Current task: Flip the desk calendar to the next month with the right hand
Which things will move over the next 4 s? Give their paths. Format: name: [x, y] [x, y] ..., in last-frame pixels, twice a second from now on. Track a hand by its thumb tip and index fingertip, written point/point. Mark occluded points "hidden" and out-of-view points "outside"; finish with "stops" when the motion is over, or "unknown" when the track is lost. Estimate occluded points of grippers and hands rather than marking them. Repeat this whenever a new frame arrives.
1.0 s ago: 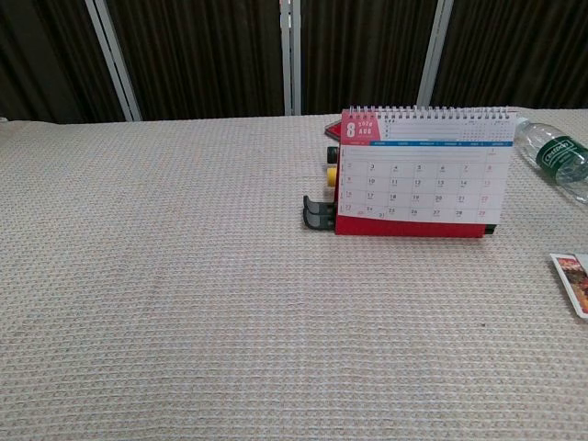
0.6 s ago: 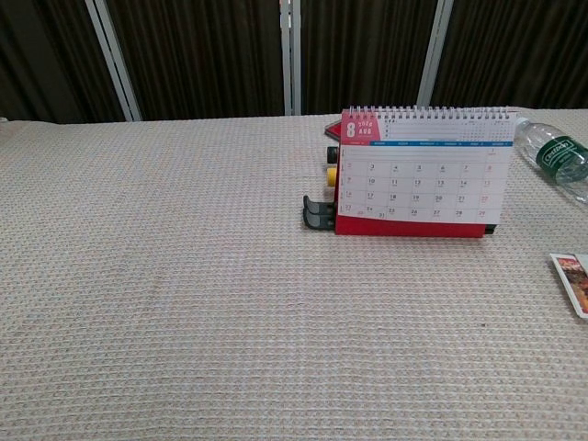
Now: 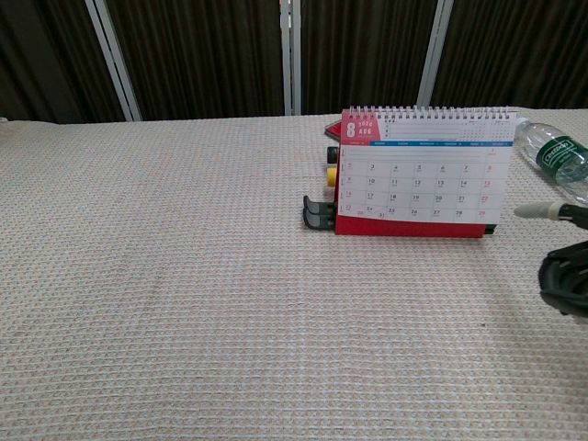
desk calendar: [424, 172] [424, 172] [424, 172] [423, 171] [414, 169] [396, 165] stops
black clamp tool: [397, 218] [397, 218] [397, 218] [397, 218] [391, 217] [375, 213] stops
right robot hand: [515, 211]/[546, 263] [494, 207]/[492, 255] [492, 216]/[487, 263] [476, 219]/[467, 263] [441, 201]/[430, 246] [399, 168]/[391, 211] [406, 73]/[403, 112] [446, 6]/[441, 40] [492, 21]/[501, 38]

